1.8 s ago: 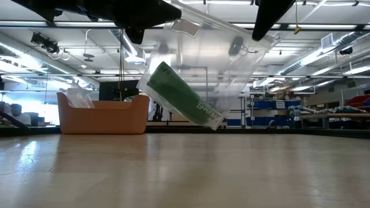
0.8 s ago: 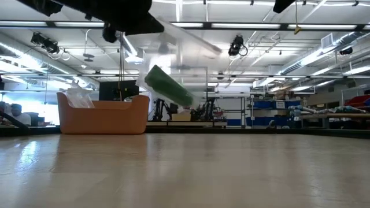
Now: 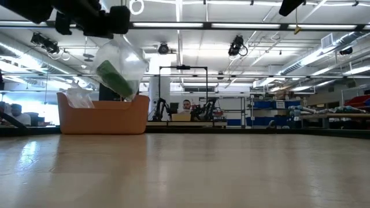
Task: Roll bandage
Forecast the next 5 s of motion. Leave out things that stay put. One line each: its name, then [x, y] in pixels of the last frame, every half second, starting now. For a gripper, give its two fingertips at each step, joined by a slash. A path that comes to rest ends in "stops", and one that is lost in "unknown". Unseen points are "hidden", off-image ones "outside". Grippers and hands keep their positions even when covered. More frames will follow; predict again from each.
clear zipper bag with green bandage roll: [120, 69] [110, 84] [109, 99] [114, 107] stops
robot's left gripper: [114, 37]/[114, 37] [100, 55]/[100, 55] [103, 74]/[103, 74] [112, 89]/[114, 89] [120, 86]/[128, 85] [121, 70]/[130, 68] [138, 68]/[146, 69] [134, 78]/[140, 78] [126, 82]/[132, 84] [118, 85]/[123, 88] [112, 71]/[115, 73]
robot's right gripper: [288, 8]/[284, 15] [287, 7]/[283, 15] [278, 11]/[275, 17] [274, 12]/[271, 18] [274, 8]/[271, 15] [281, 6]/[275, 15] [277, 4]/[272, 13] [269, 1]/[264, 11] [267, 0]/[262, 10] outside/[259, 7] [255, 0]/[250, 9]

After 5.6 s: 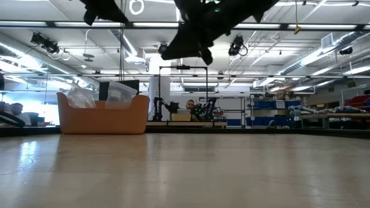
clear zipper bag with green bandage roll: [116, 107] [116, 107] [116, 107] [115, 107] [116, 108] [135, 108] [165, 106] [179, 109] [183, 110] stops
orange plastic bin: [103, 114] [103, 114] [103, 114] [103, 114] [105, 114] [126, 113] [158, 112] [171, 114] [174, 115] stops
crumpled clear plastic bag: [82, 106] [82, 106] [82, 106] [82, 106] [83, 106] [103, 106] [134, 106] [147, 106] [150, 106] stops
robot's left gripper: [129, 25]/[129, 25] [127, 17]/[127, 17] [126, 52]/[126, 52] [133, 87]/[137, 89] [142, 100]/[146, 103] [162, 95]/[162, 95] [193, 92]/[193, 92] [213, 88]/[215, 88] [206, 59]/[210, 57] [175, 23]/[175, 22] [130, 19]/[130, 19]
robot's right gripper: [165, 57]/[166, 58] [160, 47]/[164, 51] [160, 58]/[165, 61] [180, 39]/[183, 42] [194, 14]/[196, 19] [204, 13]/[205, 17] [215, 13]/[215, 18] [226, 11]/[224, 17] [241, 29]/[241, 31] [232, 50]/[232, 50] [257, 32]/[257, 32]

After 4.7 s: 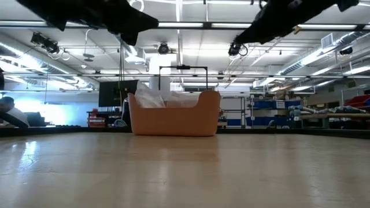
robot's left gripper: [159, 24]/[159, 24] [116, 27]/[116, 27] [106, 43]/[106, 42] [103, 49]/[103, 48] [97, 54]/[97, 54] [97, 54]/[97, 54] [100, 58]/[99, 58] [101, 62]/[101, 62] [102, 55]/[102, 55] [102, 51]/[102, 51] [102, 51]/[102, 51]
robot's right gripper: [236, 42]/[236, 42] [267, 28]/[267, 28] [283, 32]/[283, 32] [292, 34]/[292, 34] [297, 47]/[297, 47] [296, 50]/[296, 50] [289, 57]/[289, 57] [285, 65]/[285, 65] stops

